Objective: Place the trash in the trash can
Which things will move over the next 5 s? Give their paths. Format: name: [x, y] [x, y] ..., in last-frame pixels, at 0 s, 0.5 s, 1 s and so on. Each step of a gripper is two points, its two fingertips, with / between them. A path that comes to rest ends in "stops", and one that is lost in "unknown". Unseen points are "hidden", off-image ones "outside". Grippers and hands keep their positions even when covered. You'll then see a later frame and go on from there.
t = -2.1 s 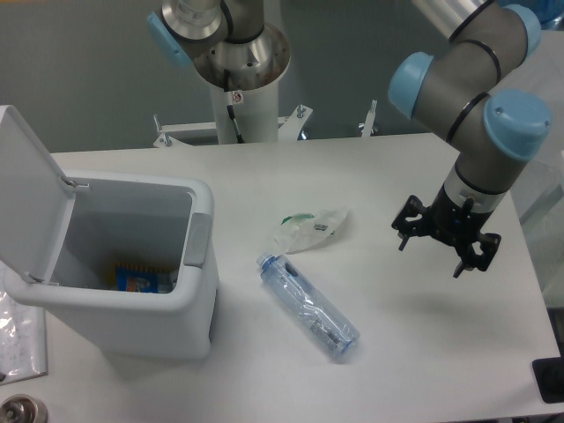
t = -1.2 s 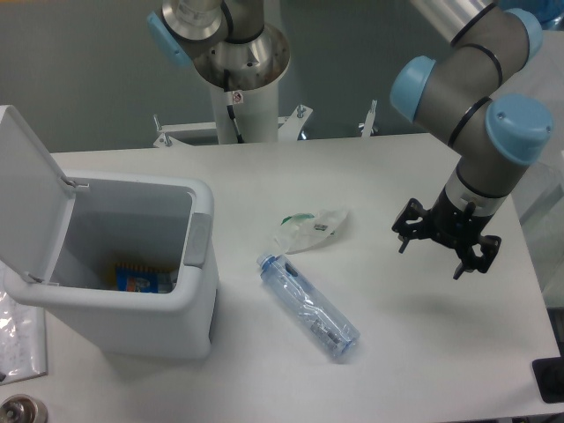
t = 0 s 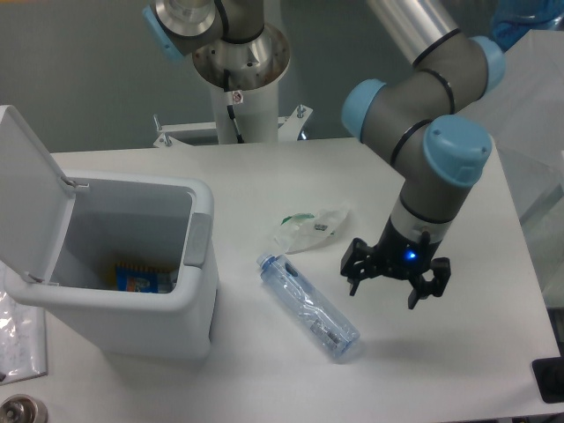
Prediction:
clear plastic bottle: [309, 308] [309, 308] [309, 308] [310, 307] [316, 304] [320, 305] [319, 315] [305, 325] [257, 310] [144, 262] [79, 259]
white and green plastic wrapper: [311, 229] [311, 229] [311, 229] [311, 229] hidden hidden hidden hidden hidden [347, 204] [347, 204]
gripper: [409, 305]/[355, 293] [390, 312]/[337, 301] [372, 315]/[321, 310] [365, 323]/[317, 327] [351, 326]/[310, 330] [337, 333]/[318, 335] [338, 355]/[318, 357] [332, 364]/[307, 364] [285, 337]/[252, 324] [137, 275]/[102, 253] [66, 285]/[33, 260]

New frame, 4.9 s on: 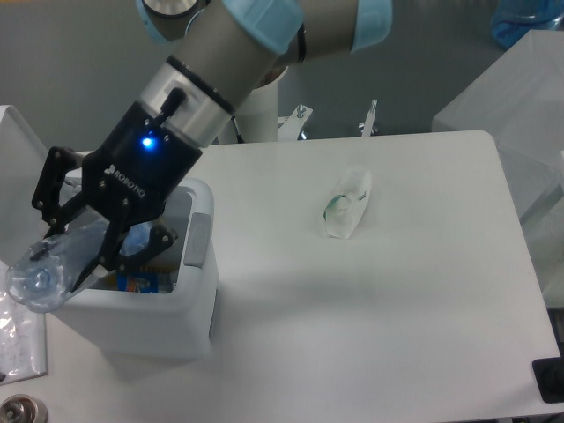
clear plastic bottle: [73, 262] [106, 254] [147, 265] [144, 284] stops
white and green plastic wrapper: [347, 204] [347, 204] [347, 204] [347, 204] [347, 204] [347, 204] [347, 204] [347, 204] [347, 211] [347, 222] [340, 246]
gripper: [71, 282]/[39, 258] [112, 295]/[51, 244] [253, 277]/[184, 238] [432, 280]/[368, 261] [412, 281]/[357, 266] [408, 256]/[357, 243] [361, 222]/[322, 196] [367, 205]/[332, 178] [362, 200]/[346, 188] [361, 197]/[361, 197] [346, 222]/[346, 222]

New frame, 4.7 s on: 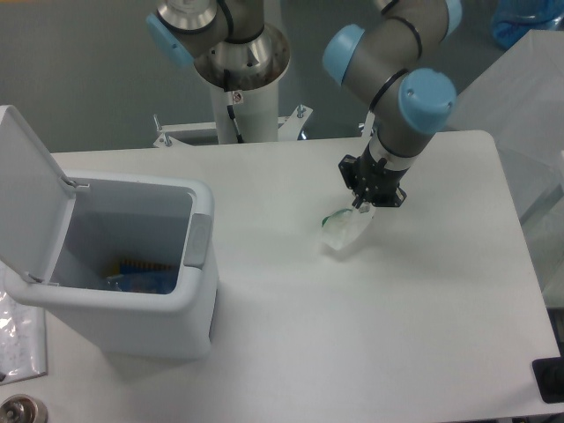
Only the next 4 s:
white and green plastic wrapper: [347, 226] [336, 257] [295, 268] [216, 255] [147, 247] [156, 279] [160, 279] stops
gripper: [359, 203]/[359, 203] [342, 232]/[342, 232] [347, 237]/[347, 237] [264, 235]/[264, 235] [156, 195]/[156, 195] [183, 226]/[126, 182] [271, 267]/[215, 232] [384, 281]/[331, 254] [441, 273]/[392, 248]

